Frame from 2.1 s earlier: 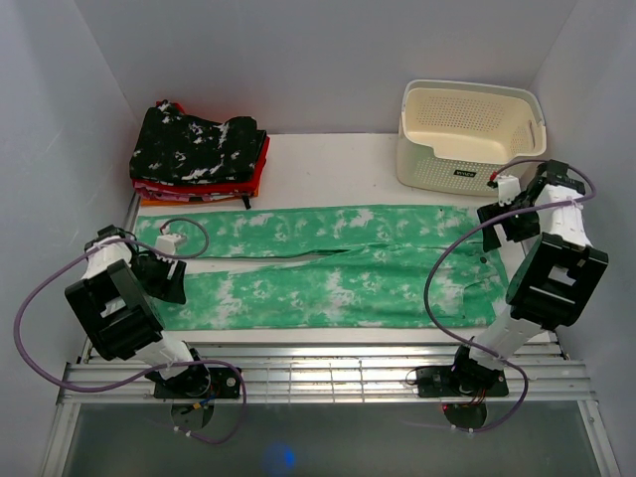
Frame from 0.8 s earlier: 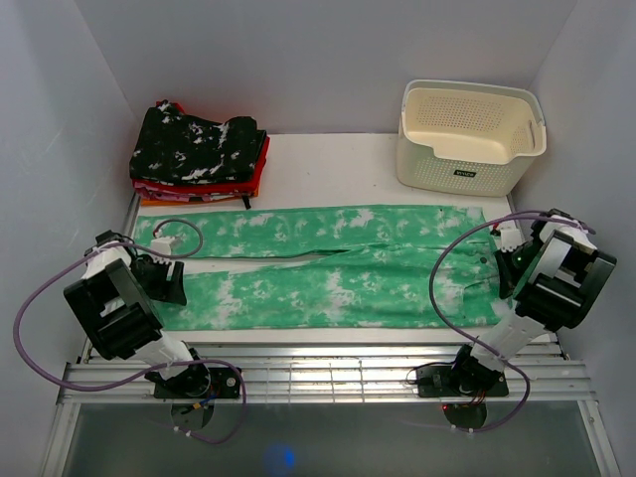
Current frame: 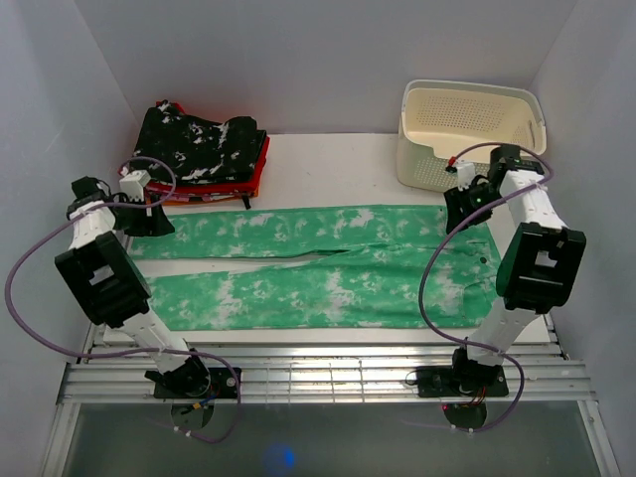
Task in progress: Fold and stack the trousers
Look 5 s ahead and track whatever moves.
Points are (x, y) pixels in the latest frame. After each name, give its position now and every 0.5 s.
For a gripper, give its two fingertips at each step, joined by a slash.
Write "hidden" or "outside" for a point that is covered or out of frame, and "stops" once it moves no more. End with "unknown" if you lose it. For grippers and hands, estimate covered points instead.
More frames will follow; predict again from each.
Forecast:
green tie-dye trousers: (328, 268) (328, 274) (328, 287) (328, 287) (328, 287) (328, 287) (328, 287) (328, 286) (331, 276) (340, 272) (338, 304)
robot's left gripper: (155, 228)/(174, 229) (163, 260)/(177, 260) (151, 255)/(169, 260) (145, 211)/(165, 219) (139, 209)/(155, 219) (149, 223)/(158, 237) (159, 238)/(159, 238) (160, 240)/(160, 240) (153, 206)/(153, 206) (122, 229)/(122, 229) (150, 324)/(150, 324)
robot's right gripper: (448, 232)/(460, 227) (452, 265)/(457, 262) (472, 249)/(481, 242) (476, 223)/(490, 208) (467, 238)/(473, 228) (471, 234)/(471, 234) (472, 233)/(472, 233) (475, 225)/(475, 224) (483, 208)/(484, 208) (502, 214)/(502, 214) (485, 318)/(485, 317)

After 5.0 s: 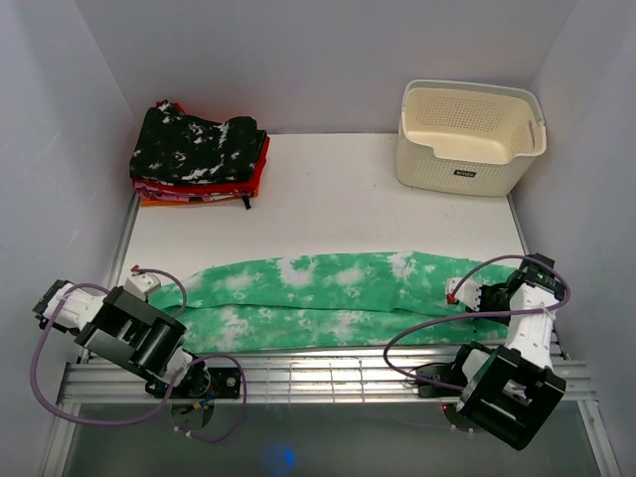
green tie-dye trousers: (338, 304) (334, 294) (331, 281) (331, 278) (331, 277) (331, 278) (334, 284) (336, 289) (336, 284) (334, 262) (330, 244)
robot's left gripper: (149, 321)/(149, 321) (149, 300)/(149, 300) (143, 246)/(143, 246) (127, 229)/(133, 233) (149, 273)/(161, 284) (153, 283)/(154, 283) (126, 262)/(126, 262) (159, 339)/(159, 339) (148, 307)/(148, 307) (149, 249)/(149, 249) (133, 178)/(133, 178)
robot's right gripper: (486, 313)/(486, 313) (494, 291)/(494, 290) (489, 267)/(489, 267) (500, 241)/(500, 241) (496, 252)/(496, 252) (496, 252)/(496, 252) (506, 244)/(506, 243) (502, 295)/(502, 294) (497, 282)/(497, 282) (493, 271)/(493, 270) (494, 213)/(495, 213)

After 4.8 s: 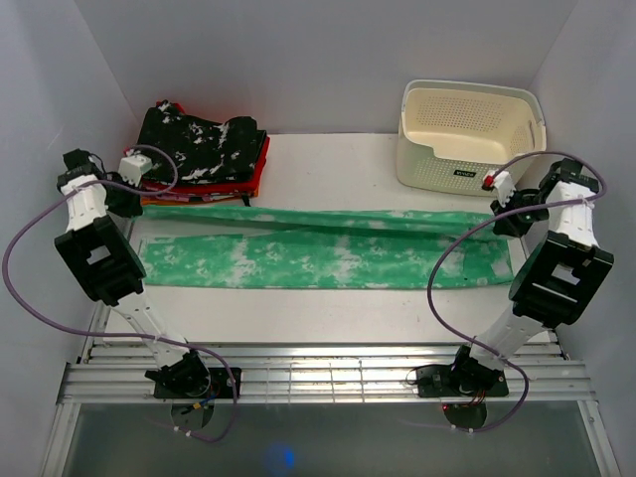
green tie-dye trousers: (333, 249) (328, 240) (328, 244) (328, 239) (327, 228) (325, 242) (332, 260) (335, 264) (336, 267) stops
robot's left gripper: (139, 213)/(139, 213) (132, 175)/(132, 175) (121, 198)/(121, 198) (127, 159)/(127, 159) (125, 88)/(125, 88) (108, 181)/(108, 181) (131, 276)/(131, 276) (129, 275)/(129, 275) (135, 295)/(135, 295) (115, 269)/(136, 291) (174, 287)/(185, 292)
robot's right gripper: (497, 231)/(497, 231) (493, 213)/(493, 212) (497, 225)/(497, 225) (496, 215)/(496, 215) (510, 199)/(510, 199) (487, 252)/(487, 252) (490, 284)/(490, 284) (495, 284)/(495, 284) (500, 285)/(502, 283) (506, 254)/(520, 235) (365, 264)/(367, 253)

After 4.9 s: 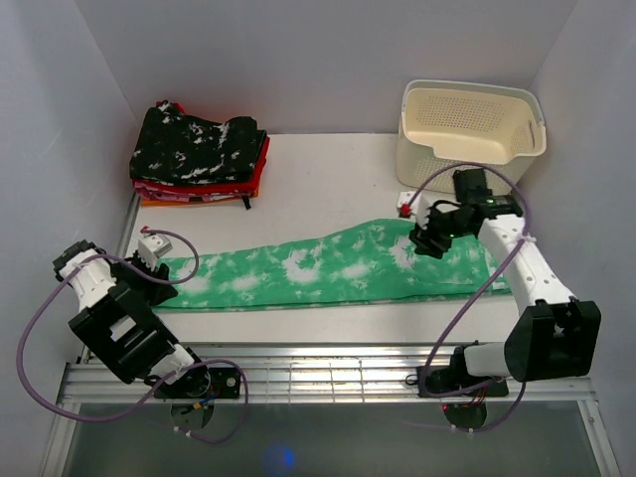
green tie-dye trousers: (337, 270) (337, 270) (337, 270) (337, 271) (333, 280) (333, 280) (328, 281) (312, 287) (307, 289) (304, 291) (303, 294)
robot's left gripper: (166, 281)/(177, 292) (172, 296)/(183, 297) (167, 298)/(177, 297) (149, 219)/(175, 232) (202, 188)/(223, 207) (229, 188)/(249, 206) (237, 194)/(258, 209) (248, 209)/(268, 217) (308, 257)/(323, 262) (345, 252)/(362, 254) (359, 269)/(374, 267)
robot's right gripper: (415, 251)/(419, 236) (347, 288)/(348, 279) (366, 295)/(369, 284) (389, 275)/(394, 270) (374, 280)/(384, 267) (388, 225)/(399, 220) (385, 246)/(386, 246) (380, 267)/(380, 267) (381, 274)/(381, 274) (380, 284)/(380, 283) (375, 281)/(375, 280)

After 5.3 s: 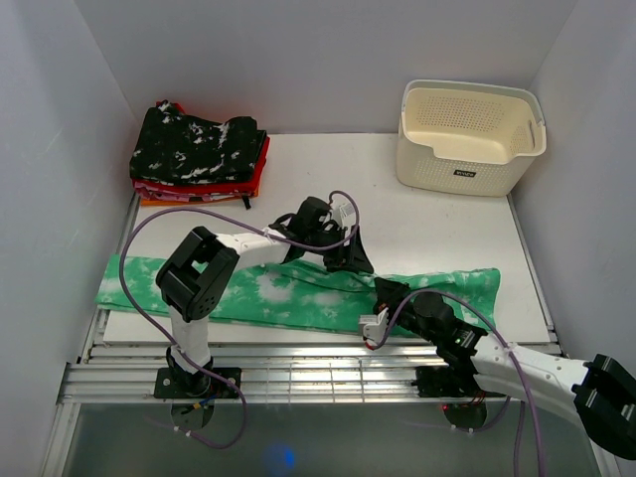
green tie-dye trousers: (303, 294) (303, 296) (303, 295) (305, 293) (305, 292) (307, 291) (308, 290) (311, 293) (313, 294) (335, 275) (343, 269)
robot's left gripper: (359, 275)/(373, 272) (372, 280)/(382, 278) (375, 255)/(375, 255) (377, 248)/(385, 246) (373, 261)/(381, 256) (388, 240)/(395, 237) (354, 191)/(370, 196) (271, 189)/(290, 206) (237, 286)/(254, 291) (262, 274)/(277, 279) (180, 237)/(198, 228)
robot's right gripper: (375, 280)/(375, 279) (376, 289)/(375, 279) (378, 292)/(378, 286) (380, 309)/(379, 305) (380, 311)/(379, 306) (380, 312)/(379, 307) (382, 316)/(381, 310) (376, 266)/(380, 250) (368, 280)/(374, 273) (390, 251)/(397, 246) (360, 268)/(366, 253)

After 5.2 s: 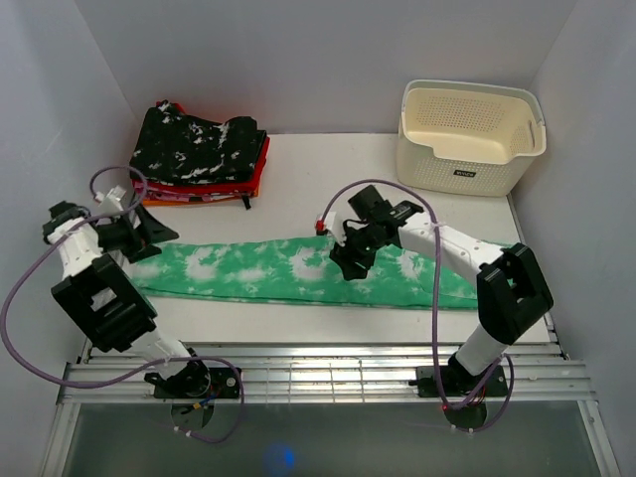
green tie-dye trousers: (343, 269) (343, 269) (343, 269) (343, 269) (343, 268) (349, 266) (367, 265) (378, 267) (382, 268) stops
robot's left gripper: (162, 249)/(177, 235) (144, 278)/(156, 261) (127, 290)/(145, 272) (140, 292)/(149, 280) (139, 279)/(140, 277) (156, 231)/(158, 230) (240, 229)/(242, 230) (307, 258)/(308, 259) (320, 268)/(321, 269) (340, 276)/(341, 277) (343, 277)/(360, 286)
robot's right gripper: (346, 277)/(350, 262) (333, 286)/(334, 283) (335, 283)/(335, 283) (346, 282)/(351, 273) (385, 254)/(392, 247) (417, 260)/(423, 256) (413, 267)/(418, 264) (423, 268)/(429, 266) (428, 274)/(433, 272) (427, 282)/(432, 280) (422, 275)/(428, 274)

